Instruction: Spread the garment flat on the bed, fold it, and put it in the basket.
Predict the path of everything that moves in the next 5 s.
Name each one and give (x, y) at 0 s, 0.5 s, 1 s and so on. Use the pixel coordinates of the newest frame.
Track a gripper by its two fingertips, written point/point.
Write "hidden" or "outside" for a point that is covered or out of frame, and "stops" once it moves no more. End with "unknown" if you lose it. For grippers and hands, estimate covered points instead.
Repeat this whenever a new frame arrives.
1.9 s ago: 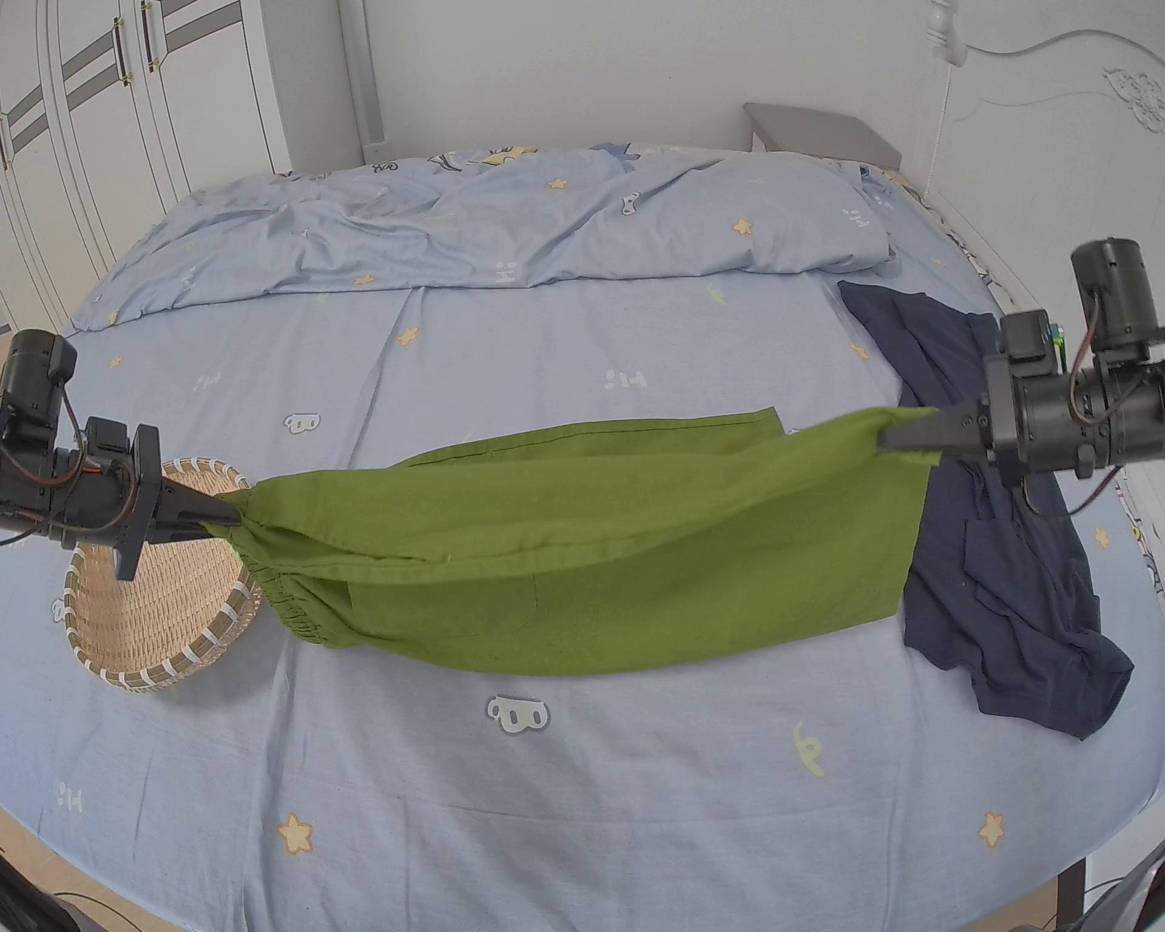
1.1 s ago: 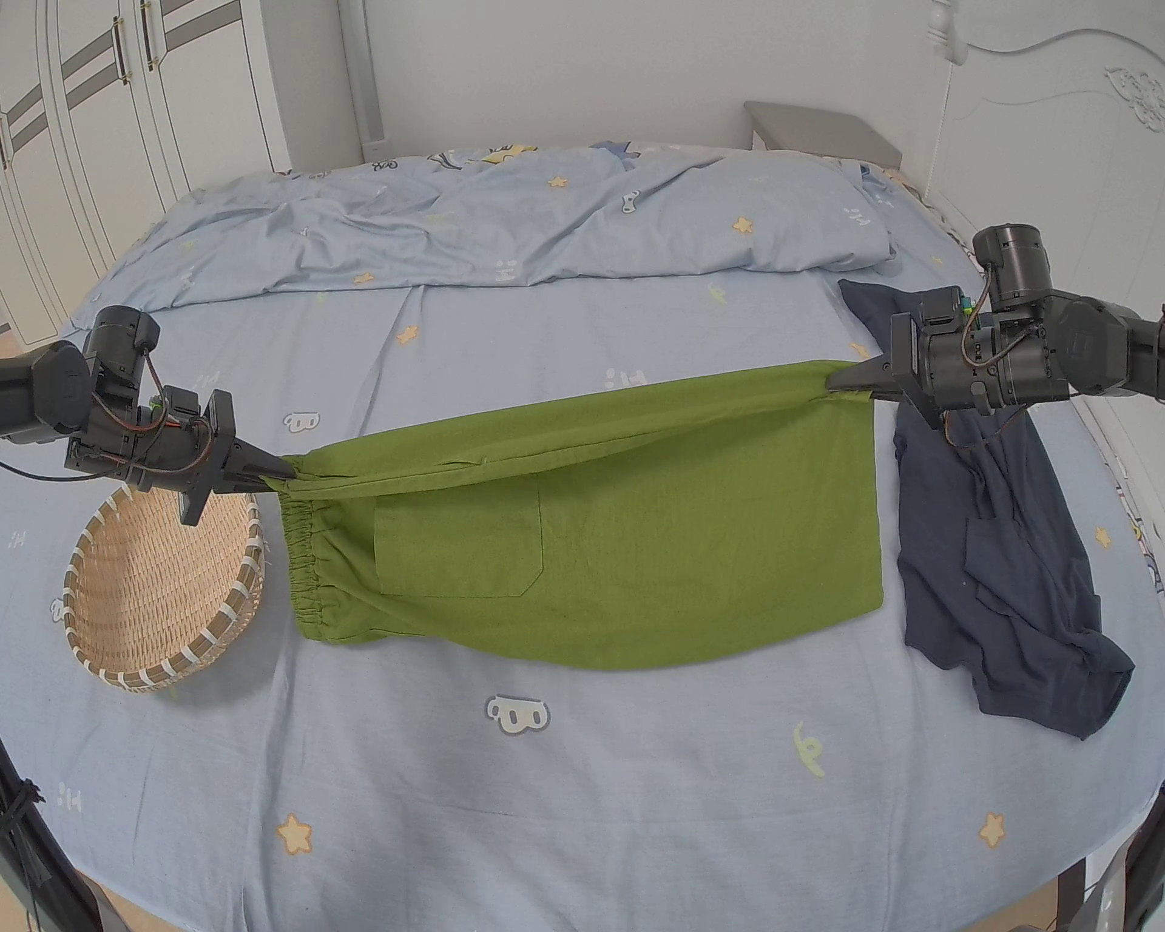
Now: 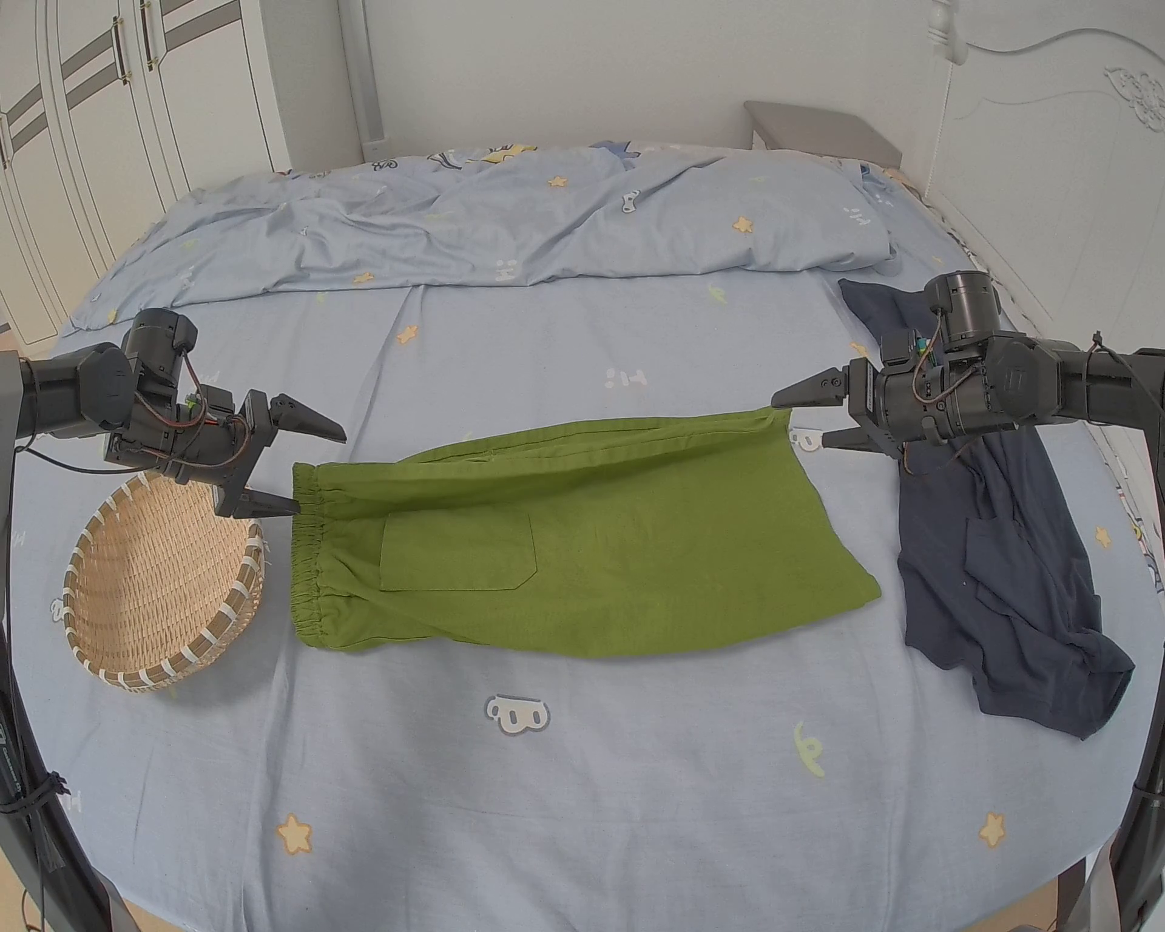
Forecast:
robot's left gripper: (295, 501)/(336, 433) (333, 449)/(376, 380) (338, 449)/(380, 378) (321, 479)/(365, 408) (305, 581)/(354, 536) (295, 582)/(346, 542) (310, 596)/(360, 560) (331, 589)/(364, 543) (342, 576)/(347, 569) (334, 564)/(339, 557) (335, 559)/(340, 551)
robot's right gripper: (770, 406)/(818, 442) (783, 431)/(832, 467) (809, 435)/(855, 469) (836, 459)/(877, 491) (842, 486)/(880, 513) (842, 491)/(879, 517) (842, 491)/(879, 518) (840, 494)/(877, 520) (840, 497)/(878, 524) (829, 541)/(870, 563) (813, 571)/(854, 593)

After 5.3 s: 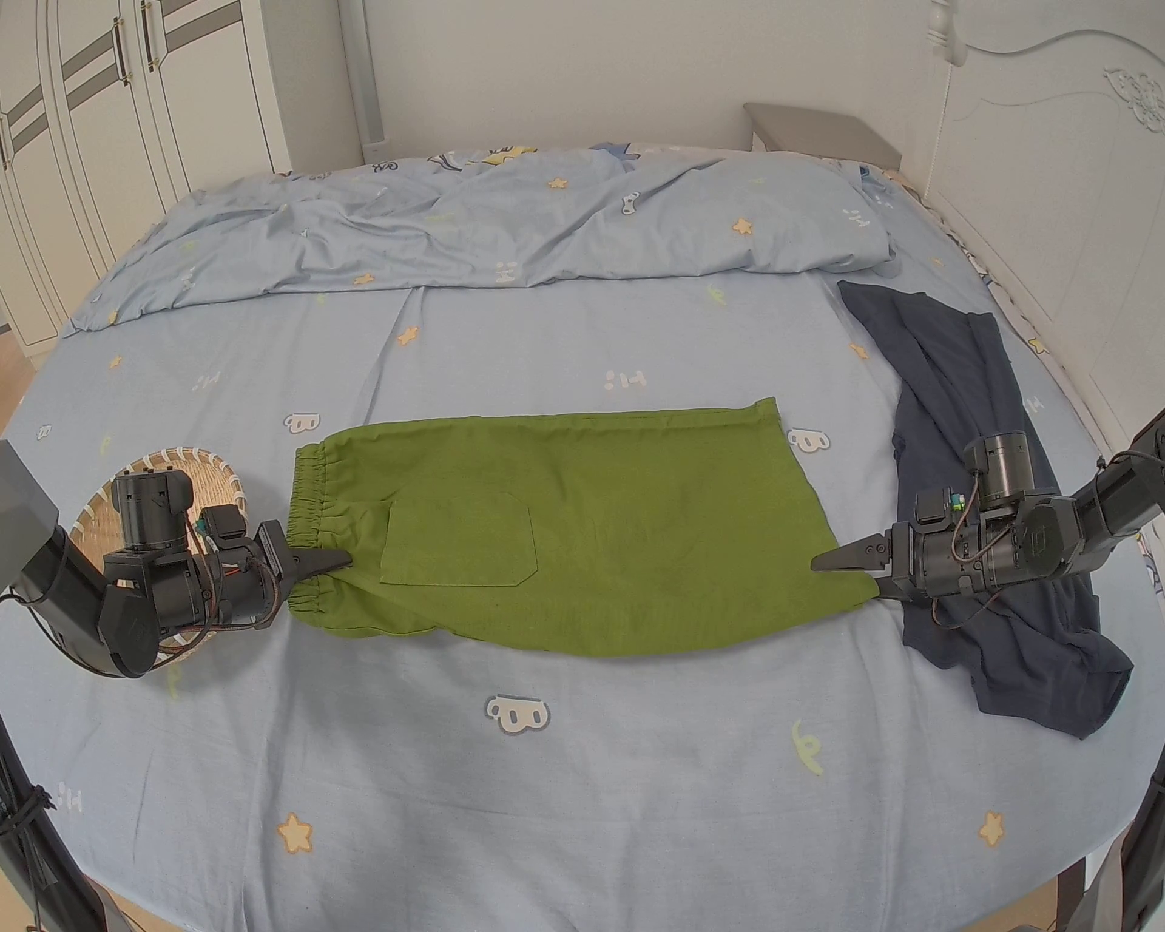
green shorts: (577, 530) (577, 530) (578, 531) (582, 592) (582, 715) (571, 760) (559, 756) (532, 741) (502, 736) (526, 734) (571, 746)
robot's left gripper: (336, 559)/(341, 552) (336, 559)/(340, 551) (334, 558)/(339, 550) (321, 604)/(327, 597) (301, 742)/(307, 739) (278, 765)/(285, 762) (274, 754)/(281, 752) (248, 681)/(257, 680) (210, 676)/(219, 678) (289, 681)/(301, 689) (486, 676)/(503, 686)
robot's right gripper: (807, 574)/(844, 599) (803, 581)/(826, 607) (830, 590)/(832, 593) (861, 640)/(863, 643) (879, 816)/(881, 817) (870, 869)/(875, 865) (879, 820)/(898, 803) (943, 675)/(946, 656) (953, 671)/(952, 648) (954, 673)/(953, 649) (940, 694)/(947, 663)

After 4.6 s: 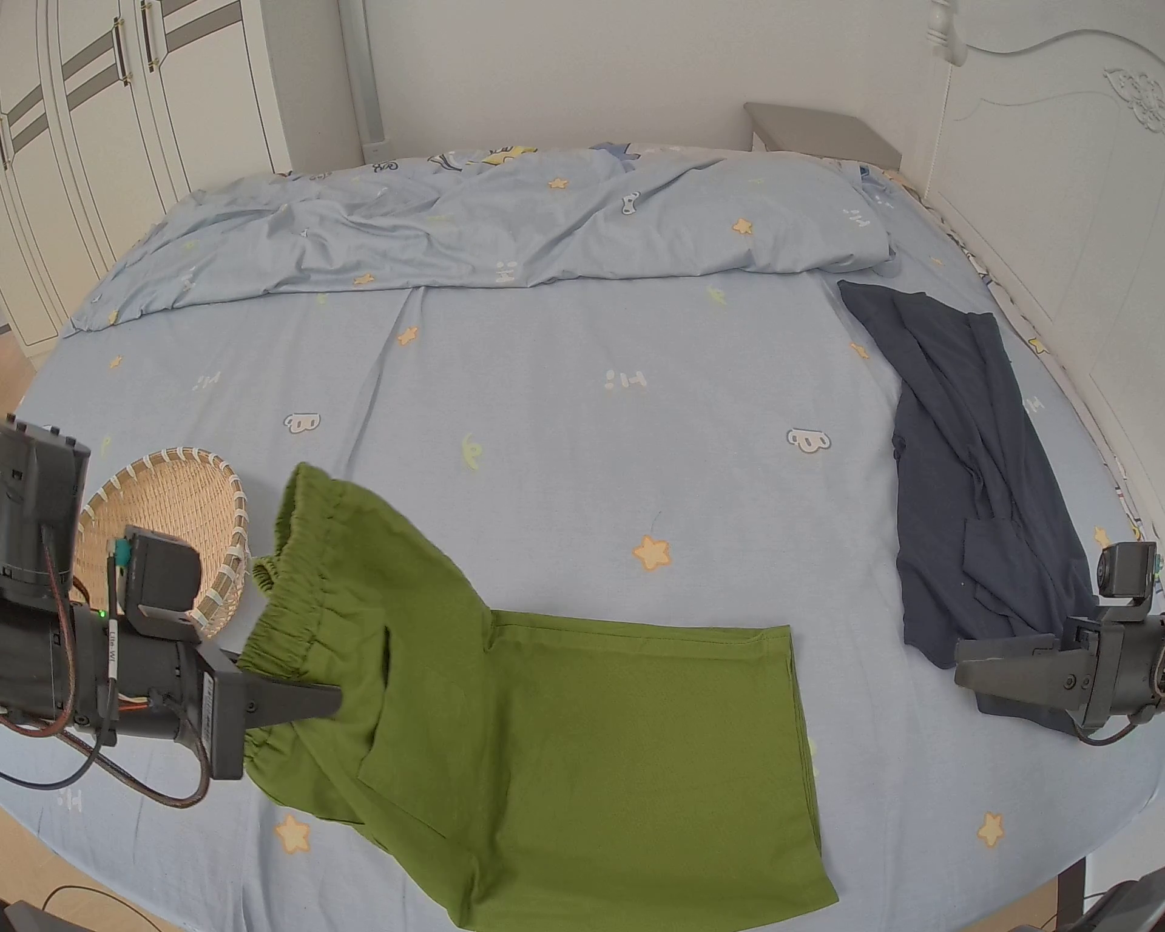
green shorts: (533, 734) (580, 749) (627, 765) (646, 776) (646, 783) (646, 783) (646, 783) (646, 783) (647, 781) (648, 779) (588, 763)
robot's left gripper: (318, 676)/(330, 686) (540, 663)/(559, 672) (641, 755)/(661, 765) (696, 781)/(722, 795) (732, 749)/(864, 783) (528, 696)/(614, 690) (467, 730)/(535, 724) (511, 758)/(581, 757) (555, 772)/(628, 769) (588, 770)/(595, 769) (530, 738)/(538, 736)
robot's right gripper: (953, 676)/(952, 652) (940, 697)/(946, 665) (938, 702)/(945, 669) (937, 703)/(944, 670) (933, 711)/(940, 676) (878, 774)/(891, 729) (721, 904)/(761, 850) (728, 912)/(767, 862) (731, 905)/(768, 857) (756, 858)/(794, 818) (866, 646)/(893, 644)

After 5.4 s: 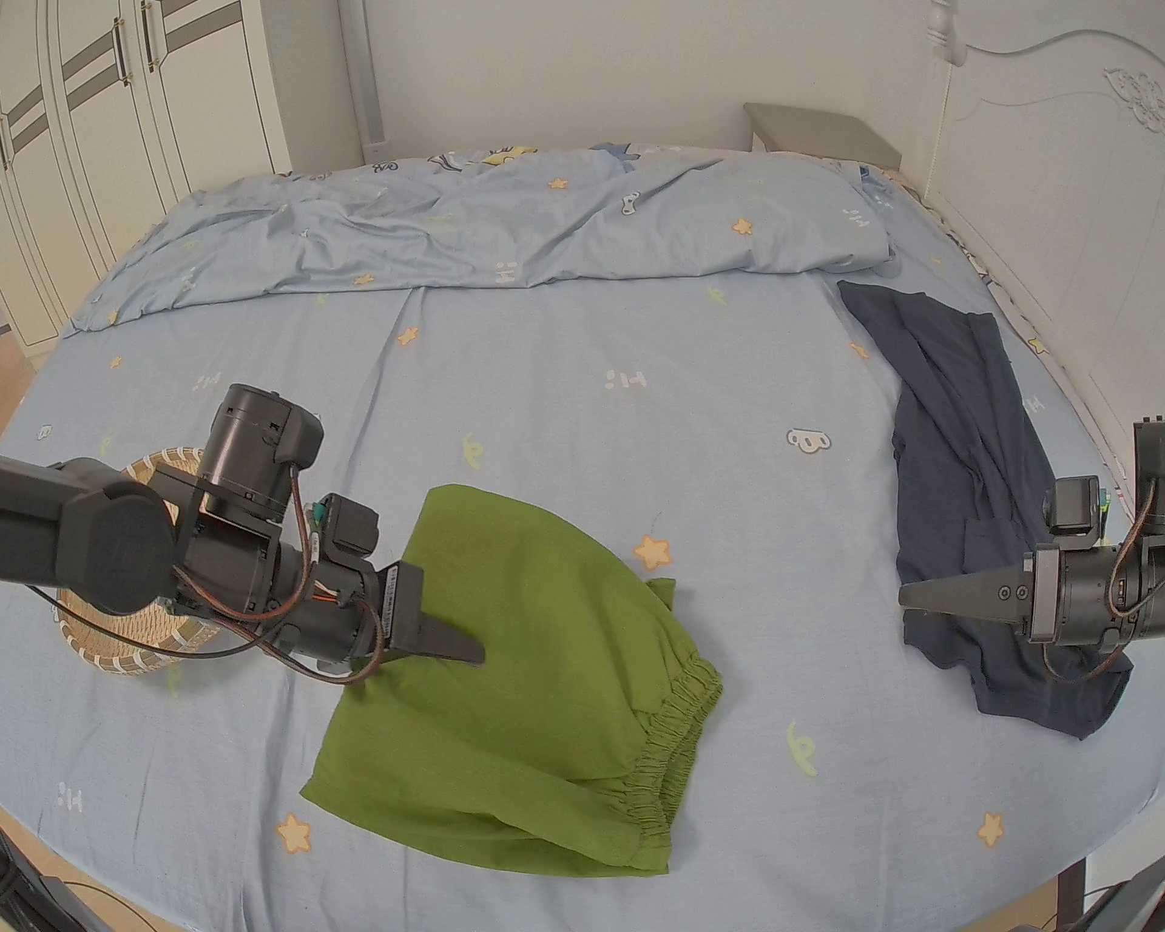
green shorts: (515, 695) (437, 657) (431, 659) (388, 581) (345, 504) (302, 426) (304, 489) (306, 552) (300, 566) stops
woven wicker basket: (153, 561) (160, 562) (215, 573) (238, 579) (262, 584) (286, 590) (281, 583) (277, 577) stops
robot's left gripper: (469, 647)/(477, 644) (404, 606)/(412, 604) (408, 607)/(417, 605) (430, 585)/(439, 586) (388, 440)/(396, 439) (260, 335)/(266, 332) (228, 466)/(234, 463) (242, 579)/(248, 576) (256, 614)/(262, 611) (226, 618)/(284, 585) (186, 562)/(249, 524)
robot's right gripper: (897, 598)/(920, 602) (896, 598)/(917, 602) (895, 600)/(917, 604) (893, 605)/(915, 607) (892, 607)/(915, 608) (892, 608)/(914, 608) (890, 613)/(912, 612) (881, 629)/(903, 624) (876, 638)/(899, 630) stops

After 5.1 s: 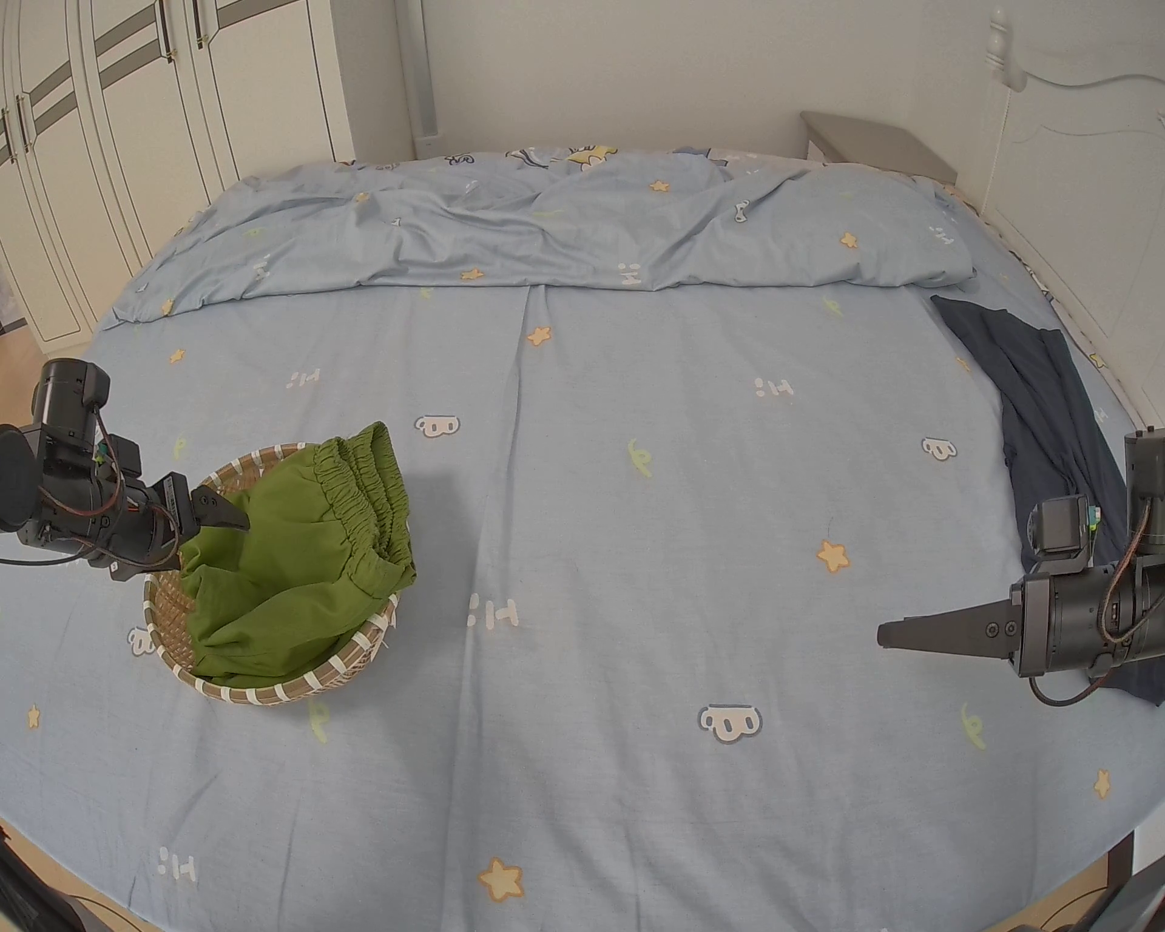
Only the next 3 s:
robot's left gripper: (177, 554)/(241, 516) (153, 522)/(224, 487) (65, 648)/(129, 645) (40, 774)/(101, 793) (53, 782)/(136, 828) stops
robot's right gripper: (876, 637)/(899, 630) (905, 622)/(927, 609) (1022, 721)/(1038, 663) (1041, 843)/(1068, 759) (1057, 840)/(1106, 768) (1098, 779)/(1158, 737) (1098, 779)/(1160, 735)

